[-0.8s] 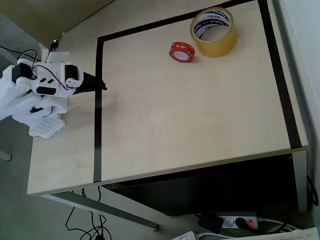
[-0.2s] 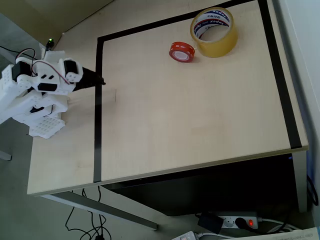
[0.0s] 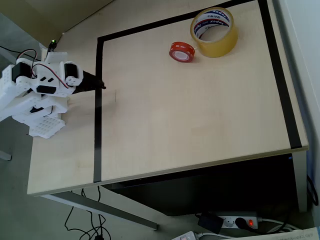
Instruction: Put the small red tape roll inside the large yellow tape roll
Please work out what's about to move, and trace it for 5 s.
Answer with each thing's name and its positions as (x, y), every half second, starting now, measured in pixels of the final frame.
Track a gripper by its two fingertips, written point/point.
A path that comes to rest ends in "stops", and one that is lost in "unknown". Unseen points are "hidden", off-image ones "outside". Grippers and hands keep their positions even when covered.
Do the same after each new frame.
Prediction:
small red tape roll: (182, 52) (182, 52) (182, 52) (182, 52) (182, 52) (182, 52) (182, 52) (181, 54) (178, 58) (182, 54) (183, 52)
gripper: (104, 85)/(104, 85) (92, 60)/(92, 60) (86, 33)/(86, 33) (115, 40)/(115, 40) (146, 33)/(146, 33) (168, 46)/(168, 46) (174, 42)/(174, 42) (178, 41)/(178, 41) (170, 59)/(170, 59) (165, 60)/(165, 60) (169, 41)/(172, 36)

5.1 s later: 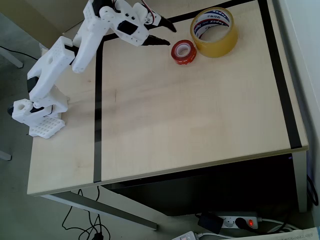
small red tape roll: (183, 52) (183, 52) (183, 52) (182, 53) (175, 50) (179, 23) (188, 12) (202, 24) (217, 29) stops
gripper: (171, 42)/(176, 33) (168, 48)/(177, 36) (168, 58)/(177, 49) (170, 65)/(180, 56) (169, 66)/(173, 63) (174, 27)/(176, 22) (193, 28)/(195, 22) (197, 38)/(203, 26) (175, 60)/(179, 55) (131, 61)/(131, 61) (115, 81)/(115, 81)

